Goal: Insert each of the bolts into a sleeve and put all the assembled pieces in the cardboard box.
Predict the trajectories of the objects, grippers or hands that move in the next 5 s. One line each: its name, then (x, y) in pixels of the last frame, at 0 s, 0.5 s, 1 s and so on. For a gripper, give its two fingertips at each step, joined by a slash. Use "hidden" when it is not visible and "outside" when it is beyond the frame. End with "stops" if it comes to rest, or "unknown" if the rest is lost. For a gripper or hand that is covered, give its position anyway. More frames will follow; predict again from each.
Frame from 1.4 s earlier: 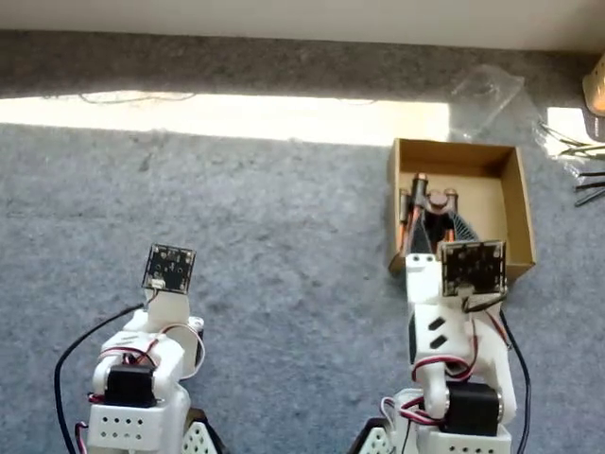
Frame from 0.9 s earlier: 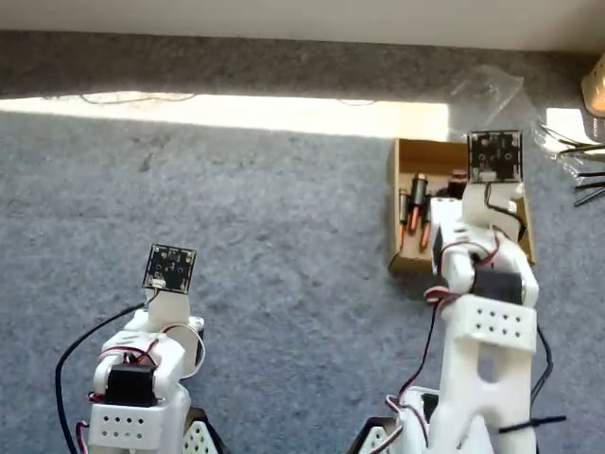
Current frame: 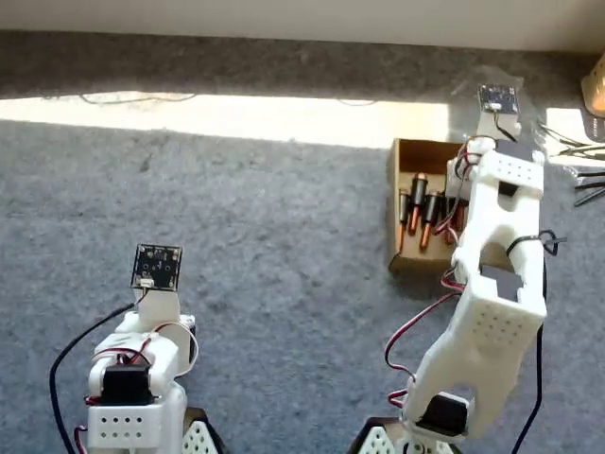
right gripper: (455, 198)/(474, 199) (459, 198)/(481, 199) (461, 173)/(486, 174) (465, 141)/(490, 143) (462, 141)/(485, 143) (448, 192)/(466, 192) (434, 242)/(446, 241) (418, 268)/(425, 268) (425, 266)/(432, 266) (432, 264)/(439, 264) (416, 261)/(422, 262)

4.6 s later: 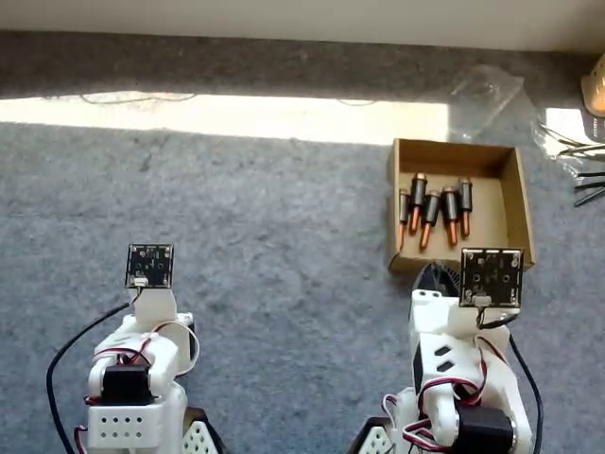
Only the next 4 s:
right gripper: (431, 263)/(438, 263) (416, 261)/(422, 262) (414, 265)/(421, 266) (401, 294)/(408, 294) (397, 315)/(404, 315) (396, 318)/(404, 318) (400, 317)/(408, 318) stops

